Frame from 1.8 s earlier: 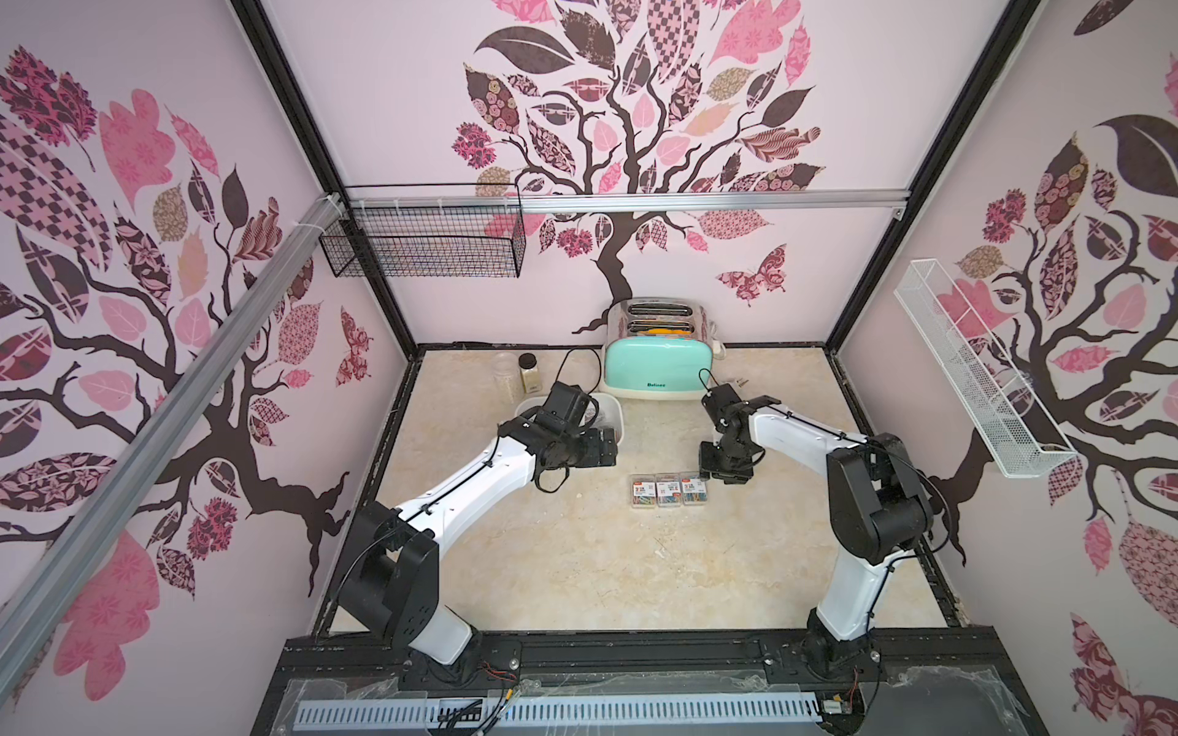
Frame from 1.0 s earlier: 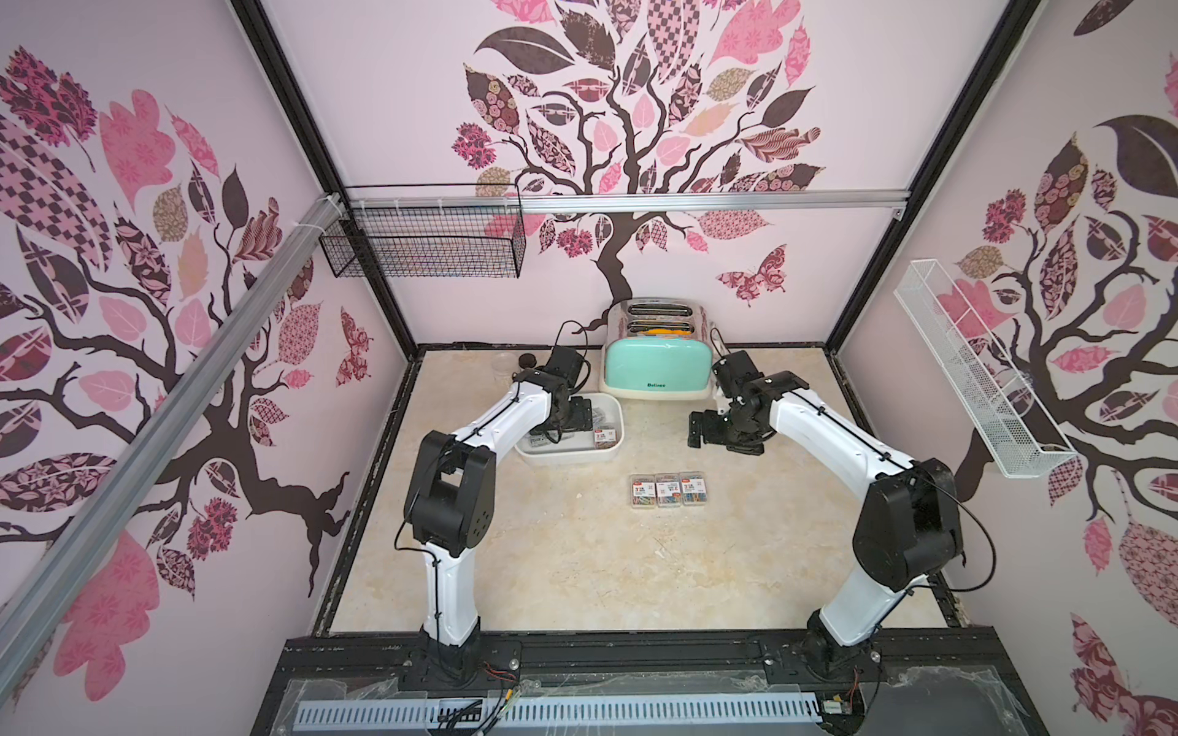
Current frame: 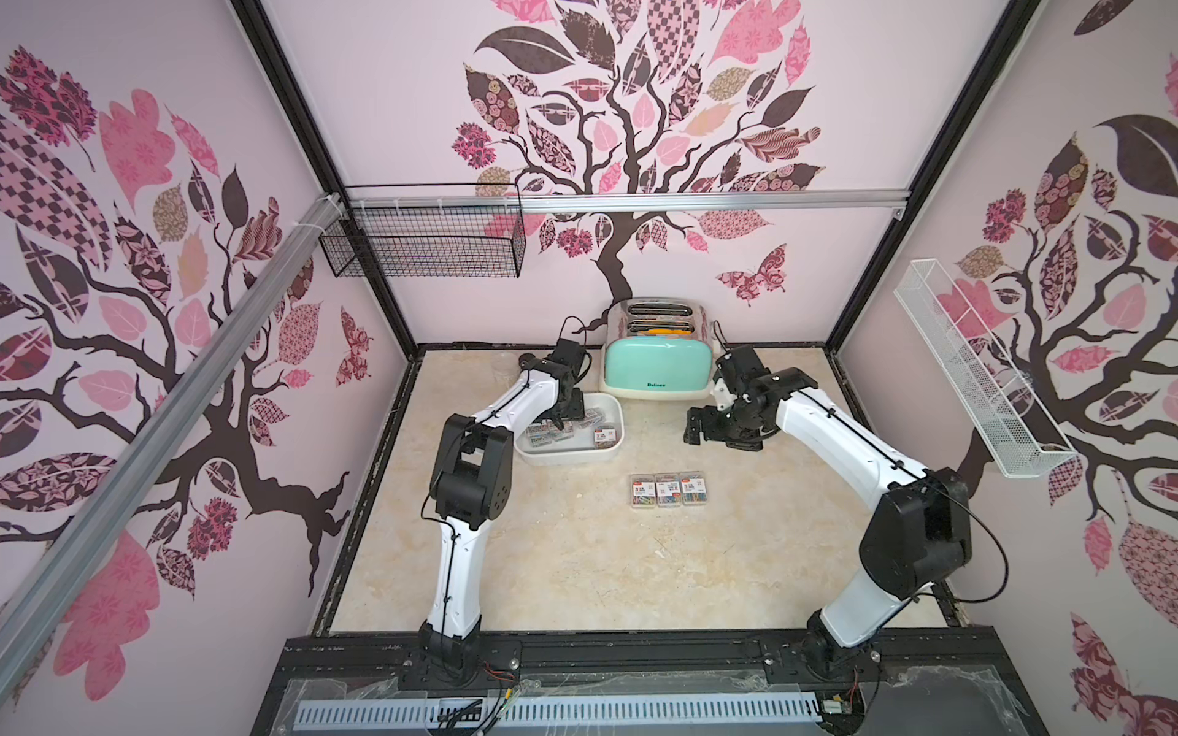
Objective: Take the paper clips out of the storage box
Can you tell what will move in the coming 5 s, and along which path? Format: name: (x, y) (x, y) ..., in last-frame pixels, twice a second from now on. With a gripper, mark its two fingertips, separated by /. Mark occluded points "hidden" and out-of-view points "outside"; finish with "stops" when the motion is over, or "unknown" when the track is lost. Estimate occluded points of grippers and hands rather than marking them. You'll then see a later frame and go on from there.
clear paper clip box: (572, 427) (572, 427) (572, 427) (572, 427) (572, 427) (569, 425) hidden hidden hidden hidden (604, 497)
robot's left gripper: (541, 414)/(571, 413) (544, 414)/(577, 413) (547, 420)/(580, 419) (550, 424)/(577, 422) (552, 424)/(573, 423) (554, 416)/(576, 415) (574, 451)/(599, 451) (584, 497)/(608, 498) (591, 504)/(615, 506) (589, 505)/(620, 508) (582, 488)/(612, 489)

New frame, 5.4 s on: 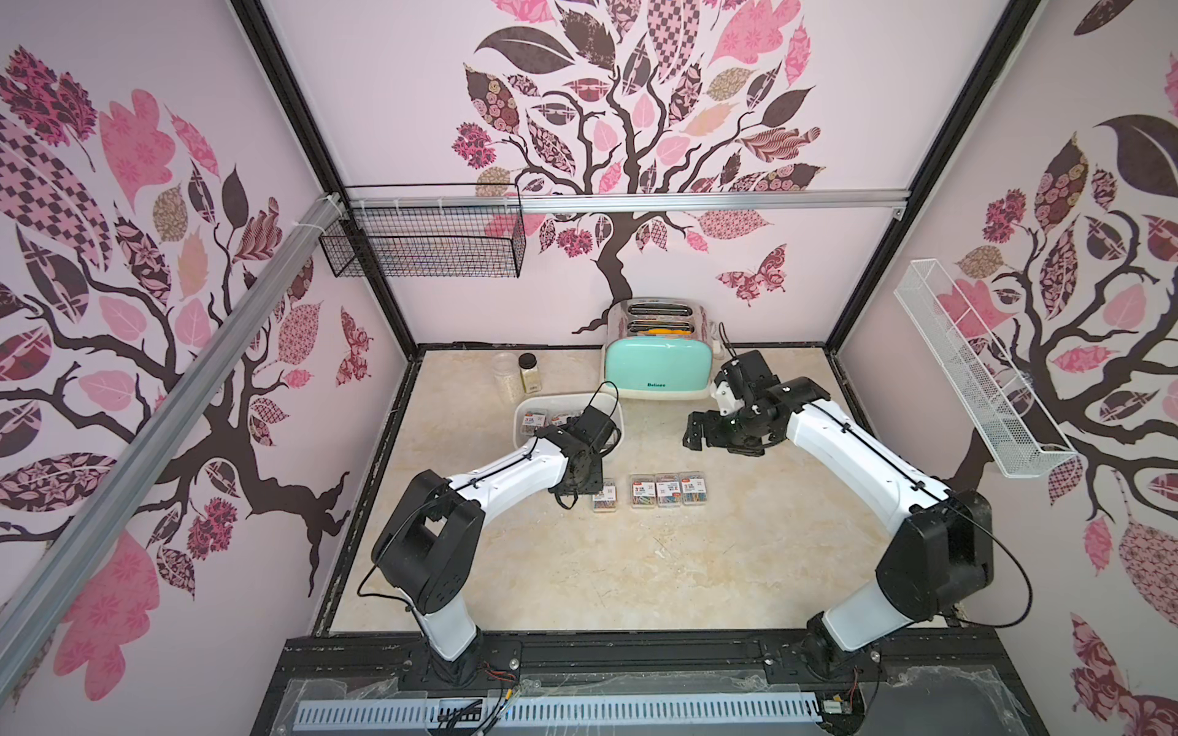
robot's left gripper: (570, 484)/(589, 483) (567, 500)/(586, 500) (571, 496)/(590, 496) (575, 492)/(595, 492) (582, 488)/(603, 489) (580, 491)/(602, 491) (578, 484)/(599, 485) (597, 517)/(614, 519) (611, 509)/(628, 510) (609, 506)/(627, 508) (585, 480)/(604, 480)

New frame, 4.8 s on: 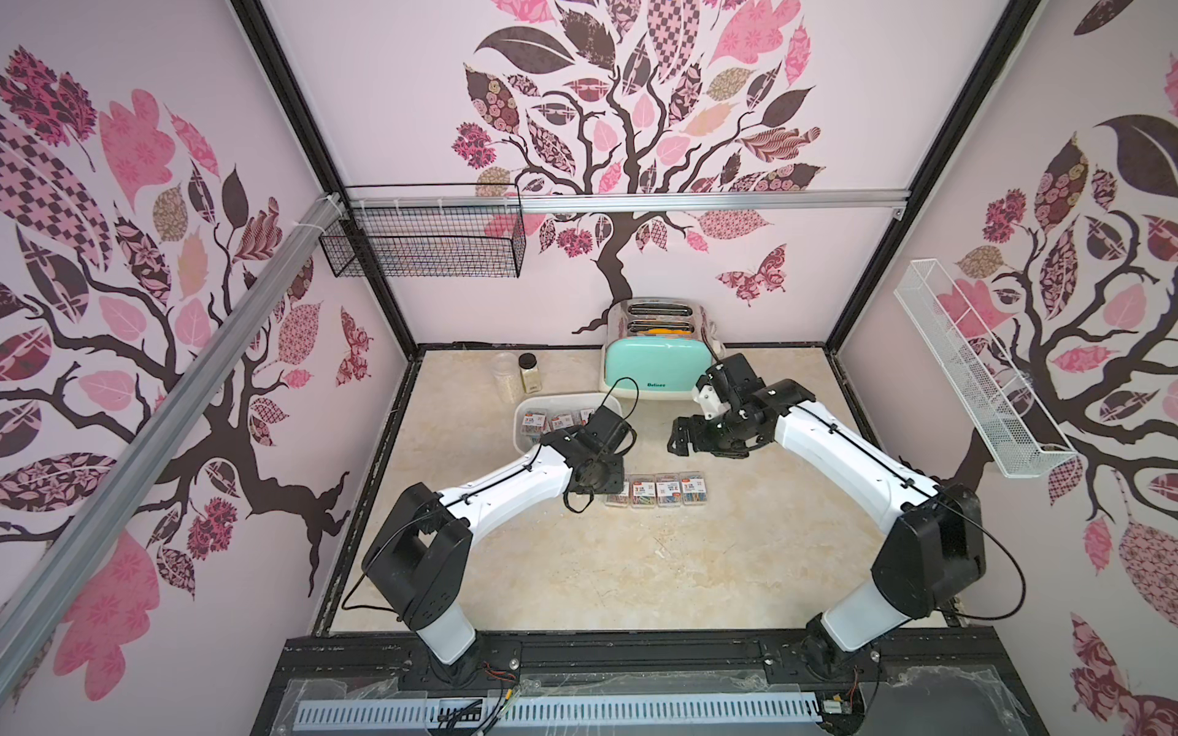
robot's left gripper: (597, 481)/(616, 481) (583, 491)/(603, 491) (584, 491)/(605, 491) (551, 420)/(589, 418) (516, 420)/(554, 420) (517, 419)/(554, 419) (522, 421)/(549, 420) (528, 421)/(549, 419) (552, 416)/(576, 415) (574, 503)/(599, 503) (608, 545)/(632, 549)

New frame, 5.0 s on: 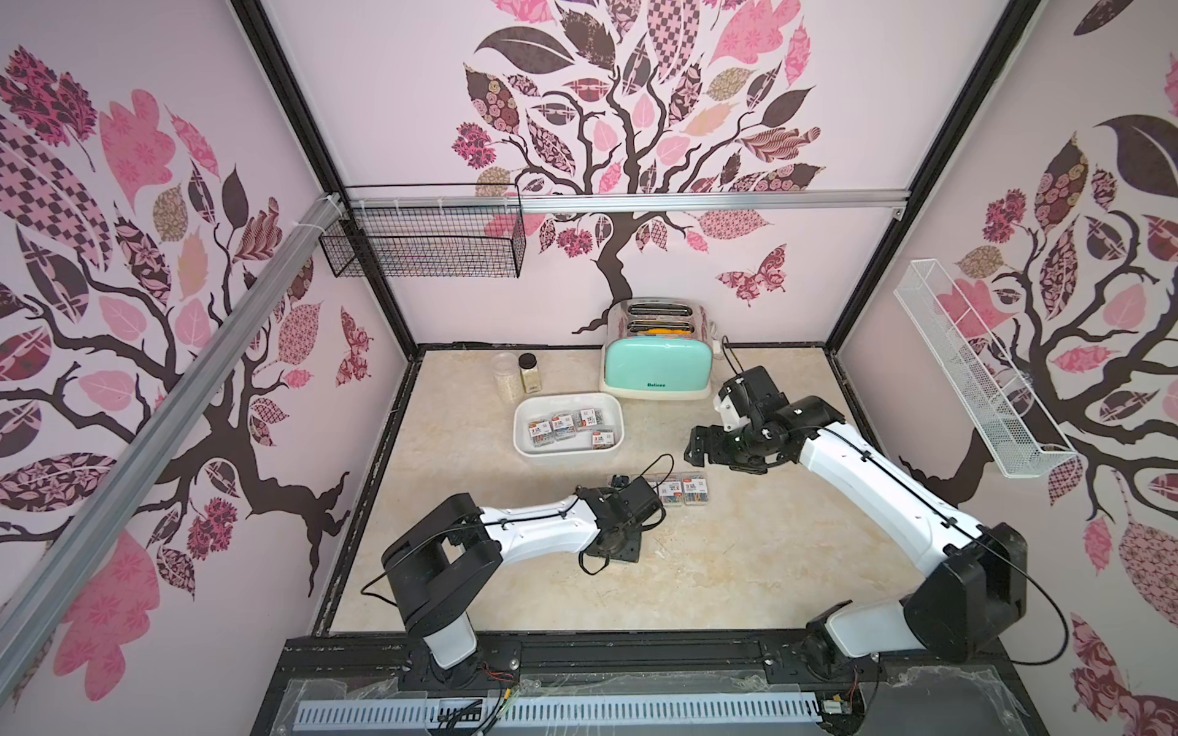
clear paper clip box: hidden hidden hidden (635, 543) (635, 545) (635, 546) (636, 546) (641, 546) (664, 524) (702, 484) (717, 477)
robot's left gripper: (608, 545)/(632, 549) (625, 546)/(660, 551) (608, 547)/(648, 553) (565, 507)/(615, 506) (538, 495)/(589, 491) (532, 502)/(583, 498) (530, 508)/(581, 505) (531, 508)/(582, 504) (533, 505)/(584, 503) (547, 491)/(598, 491) (555, 486)/(605, 487)
robot's right gripper: (686, 456)/(728, 462) (697, 476)/(739, 482) (707, 475)/(751, 482) (686, 498)/(729, 501) (637, 528)/(678, 530) (621, 538)/(662, 539) (623, 540)/(654, 540) (627, 543)/(651, 542) (639, 527)/(662, 523) (692, 475)/(715, 473) (706, 471)/(728, 468)

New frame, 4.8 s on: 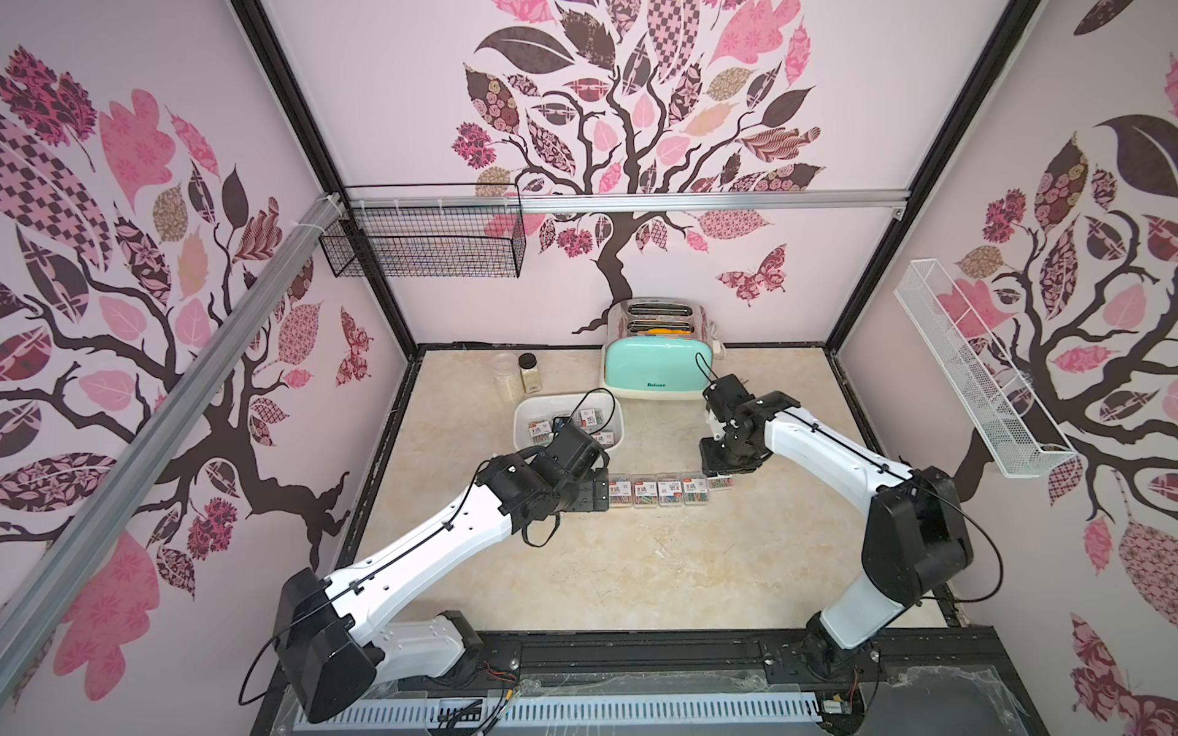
robot's right gripper: (704, 471)/(726, 468) (708, 472)/(729, 470) (710, 478)/(732, 476) (709, 481)/(732, 480) (708, 483)/(733, 481) (707, 483)/(735, 482) (713, 466)/(743, 467) (738, 465)/(766, 469) (736, 479)/(763, 483) stops

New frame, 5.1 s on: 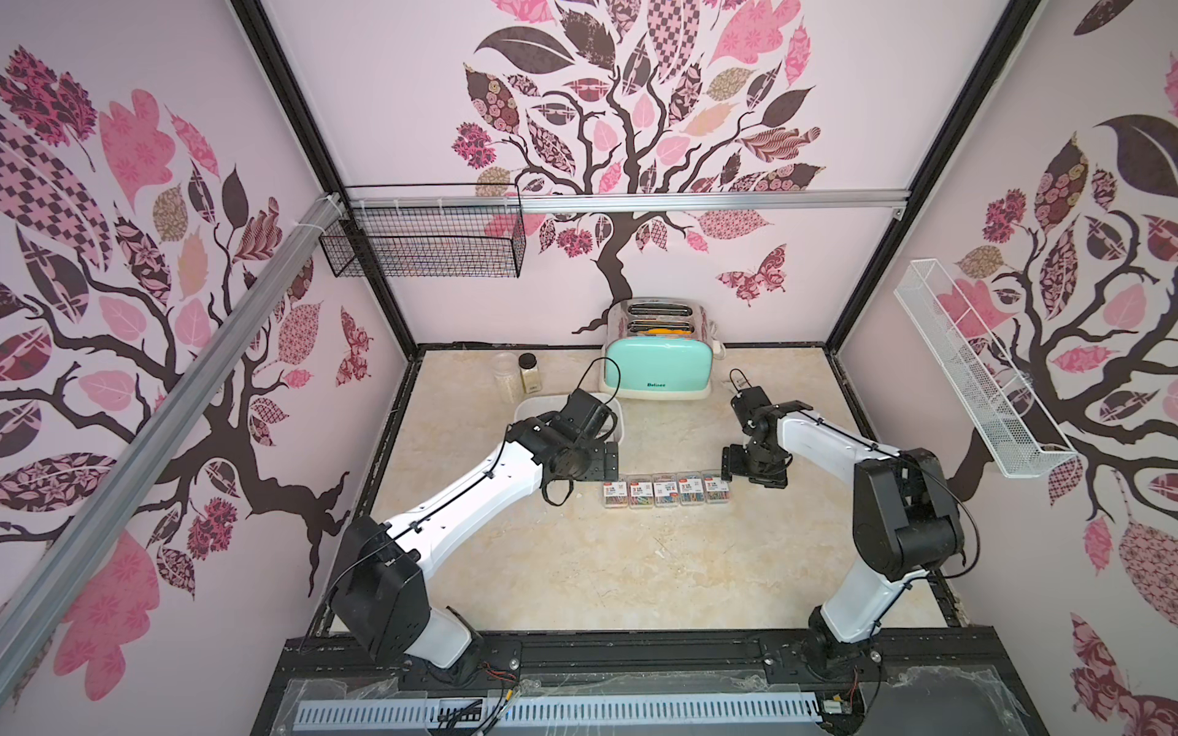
robot's left gripper: (565, 464)/(612, 465) (552, 439)/(596, 436) (555, 427)/(587, 426) (547, 427)/(580, 426) (548, 417)/(579, 415) (550, 417)/(584, 414) (570, 416)/(606, 415) (573, 409)/(610, 407) (573, 420)/(608, 421) stops
robot's right gripper: (727, 479)/(764, 485) (714, 445)/(760, 452) (704, 430)/(750, 434) stops

